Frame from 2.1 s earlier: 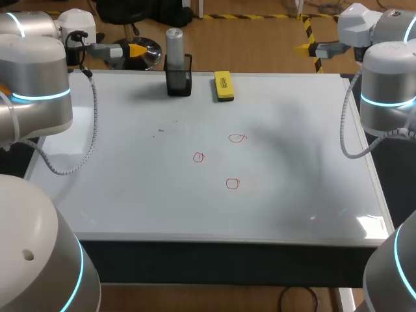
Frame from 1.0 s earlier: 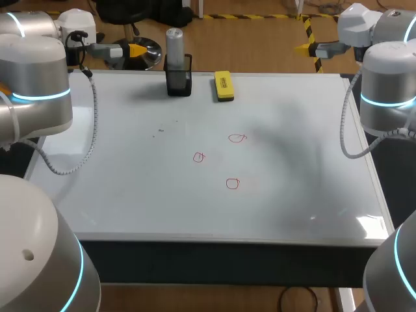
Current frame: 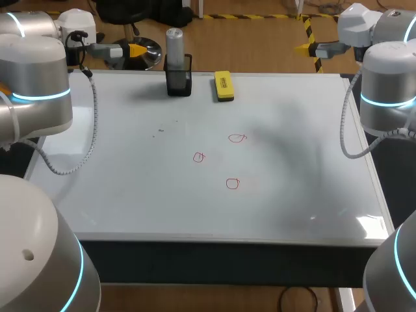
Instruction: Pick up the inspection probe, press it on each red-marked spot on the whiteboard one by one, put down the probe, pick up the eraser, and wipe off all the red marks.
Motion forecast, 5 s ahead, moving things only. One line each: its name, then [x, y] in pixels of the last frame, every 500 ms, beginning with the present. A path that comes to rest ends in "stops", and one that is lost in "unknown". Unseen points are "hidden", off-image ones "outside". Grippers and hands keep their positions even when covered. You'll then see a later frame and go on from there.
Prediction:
robot's left gripper: [122, 41] [125, 39] [129, 19] [140, 23] [153, 30] [162, 34] [167, 41] [167, 40] [176, 47] [181, 50] [185, 50]

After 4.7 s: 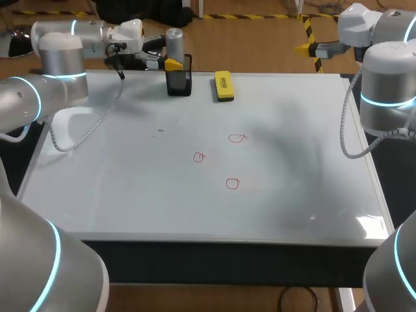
silver cylindrical probe: [176, 59] [177, 59] [177, 59] [177, 57] [176, 50] [173, 41] [170, 31] [158, 29] [140, 41] [131, 55] [128, 64]
robot's left gripper: [183, 49] [186, 50] [187, 50] [187, 49] [186, 41] [184, 32] [181, 20] [170, 17] [150, 33] [139, 47] [139, 56]

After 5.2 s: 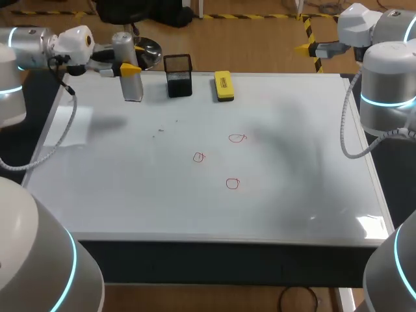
robot's right gripper: [315, 35] [315, 35] [312, 38] [289, 36] [265, 45] [257, 54] [248, 61] [247, 58] [248, 59] [238, 59] [229, 65]

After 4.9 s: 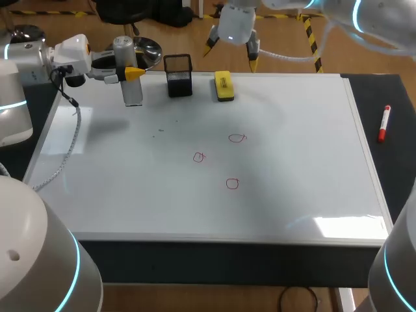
yellow whiteboard eraser: [224, 86] [224, 86] [224, 86] [224, 86] [224, 86] [224, 86] [223, 87] [224, 88] [237, 84] [254, 81] [274, 88]
robot's right gripper: [230, 64] [224, 69] [228, 75] [232, 82] [227, 79] [222, 80] [221, 80] [223, 81] [238, 77] [258, 76] [278, 84]

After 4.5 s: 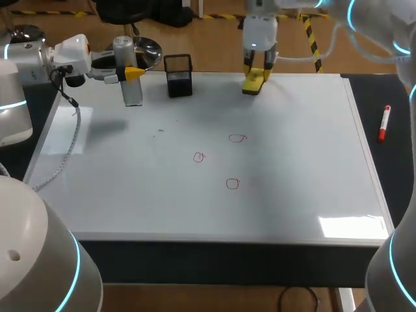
silver cylindrical probe: [128, 71] [128, 71] [128, 71] [128, 71] [128, 71] [128, 71] [128, 71] [128, 71] [128, 71] [147, 86] [166, 102]
yellow whiteboard eraser: [254, 81] [274, 88] [294, 94] [315, 100] [315, 96] [315, 93] [315, 89] stops
robot's left gripper: [138, 61] [138, 61] [138, 61] [138, 61] [138, 61] [138, 61] [138, 61] [138, 61] [138, 61] [151, 71] [174, 88]
robot's right gripper: [258, 76] [278, 84] [306, 95] [322, 94] [319, 91] [322, 89] [322, 82] stops

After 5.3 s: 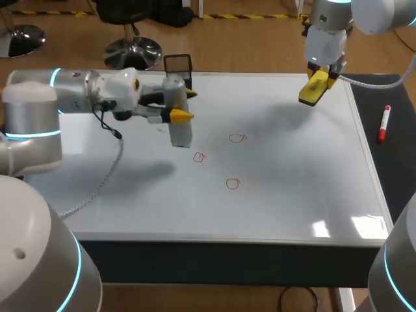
silver cylindrical probe: [177, 111] [188, 119] [195, 126] [197, 128] [196, 127] [195, 122] [185, 112] [162, 92] [143, 76] [138, 72] [138, 72]
robot's left gripper: [190, 103] [203, 113] [207, 118] [209, 122] [208, 122] [209, 123] [200, 103] [174, 81] [152, 68] [149, 63] [149, 63]

